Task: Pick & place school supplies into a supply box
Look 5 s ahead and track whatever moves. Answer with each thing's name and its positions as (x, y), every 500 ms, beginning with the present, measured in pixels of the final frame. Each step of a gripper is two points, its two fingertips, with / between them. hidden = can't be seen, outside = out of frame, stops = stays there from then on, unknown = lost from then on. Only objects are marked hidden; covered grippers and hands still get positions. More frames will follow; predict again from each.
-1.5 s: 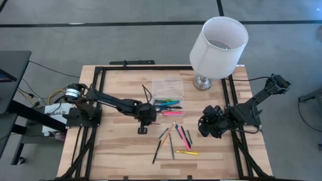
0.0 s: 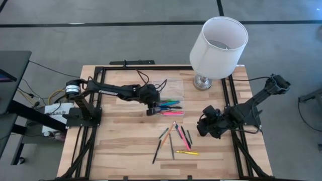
robot's left gripper: (159, 102)/(159, 104) (158, 103)/(158, 106) (156, 101)/(156, 104) (156, 101)/(156, 104) (151, 105)/(151, 108) (150, 106)/(150, 108) (149, 106)/(149, 109) (146, 107)/(146, 110) (144, 114)/(144, 116) stops
robot's right gripper: (198, 123)/(200, 121) (191, 134)/(194, 132) (188, 139)/(191, 137) (191, 139)/(193, 137) (194, 138)/(194, 138) (193, 136)/(193, 136) (193, 132)/(193, 131) (183, 122)/(183, 122) (168, 106)/(168, 105) (168, 106)/(168, 106) (168, 103)/(168, 101)

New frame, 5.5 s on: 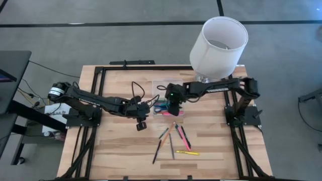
robot's left gripper: (148, 113)/(149, 116) (156, 118)/(156, 120) (164, 128)/(164, 131) (165, 130)/(166, 133) (165, 130)/(166, 133) (166, 131)/(167, 134) (161, 130)/(162, 132) (156, 129)/(156, 129) (155, 129)/(155, 129) (163, 123)/(163, 123) (165, 102)/(165, 102)
robot's right gripper: (170, 105)/(171, 101) (186, 107)/(188, 104) (202, 117)/(204, 114) (208, 122)/(210, 119) (208, 121)/(210, 118) (208, 120)/(210, 117) (208, 120)/(210, 117) (208, 120)/(210, 117) (208, 120)/(210, 117) (208, 120)/(210, 117) (205, 120)/(207, 117)

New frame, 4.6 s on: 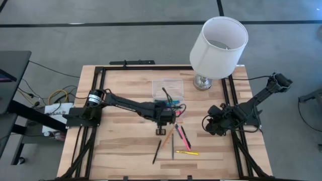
black marker: (186, 137) (186, 137) (186, 137) (186, 137) (186, 137) (186, 137) (186, 137) (189, 136) (196, 135) (199, 134) (200, 133)
robot's left gripper: (166, 120)/(166, 120) (165, 99)/(165, 100) (165, 99)/(165, 100) (161, 100)/(161, 104) (160, 105)/(159, 109) (155, 97)/(154, 101) (153, 96)/(152, 100) (153, 97)/(153, 102) (153, 98)/(153, 103) (154, 99)/(153, 104) (154, 101)/(153, 105)
robot's right gripper: (208, 120)/(210, 117) (205, 120)/(207, 117) (205, 120)/(207, 117) (199, 119)/(201, 117) (189, 125)/(191, 123) (186, 132)/(188, 131) (185, 137)/(188, 135) (189, 137)/(192, 135) (197, 135)/(200, 133) (202, 133)/(204, 130) (202, 134)/(204, 131)

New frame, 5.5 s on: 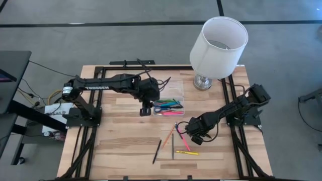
black marker: (200, 133) (200, 132) (196, 128) (180, 110) (171, 107) stops
robot's left gripper: (155, 101)/(155, 106) (148, 102)/(148, 106) (136, 106)/(137, 110) (133, 106)/(134, 110) (132, 105)/(134, 109) (132, 104)/(134, 108) (133, 103)/(135, 107) (140, 115)/(141, 118) (151, 135)/(152, 137) (156, 142)/(159, 146) (157, 148)/(160, 152)
robot's right gripper: (202, 133)/(203, 133) (202, 133)/(202, 132) (196, 129)/(197, 129) (177, 110)/(178, 110) (169, 107)/(169, 107) (173, 107)/(173, 106) (173, 108)/(173, 106) (177, 109)/(177, 106) (192, 116)/(192, 112) (197, 121)/(197, 118) (197, 121)/(197, 118)

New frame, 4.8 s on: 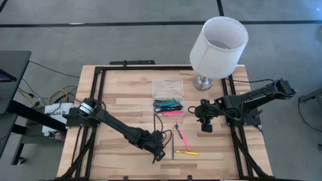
black pen: (157, 152) (156, 151) (152, 149) (147, 147) (145, 146) (142, 144) (143, 144) (144, 143) (152, 132) (164, 114) (170, 107)
robot's left gripper: (158, 146)/(160, 150) (154, 149)/(157, 152) (148, 145)/(150, 148) (143, 144)/(146, 147) (141, 142)/(143, 145) (142, 142)/(142, 143) (143, 140)/(143, 142) (144, 139)/(144, 140) (151, 127)/(151, 128) (165, 105)/(165, 106) (169, 104)/(169, 105)

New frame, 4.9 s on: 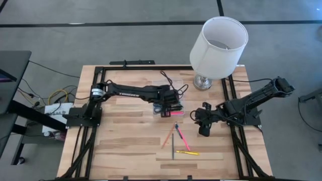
pink pen with blue cap: (183, 138) (183, 138) (183, 138) (183, 138) (183, 138) (184, 137) (183, 137) (186, 134) (186, 133) (187, 131) (187, 130)
robot's left gripper: (170, 103)/(170, 104) (169, 105)/(169, 107) (170, 103)/(170, 108) (166, 102)/(166, 107) (147, 99)/(147, 104) (135, 97)/(136, 102) stops
robot's right gripper: (195, 123)/(196, 120) (195, 122)/(196, 119) (195, 122)/(196, 119) (187, 125)/(188, 122) (185, 132)/(186, 129) (182, 138)/(184, 135) (184, 139)/(186, 137) (191, 135)/(192, 134) (188, 134)/(189, 132) (187, 132)/(188, 129) (187, 130)/(188, 127)

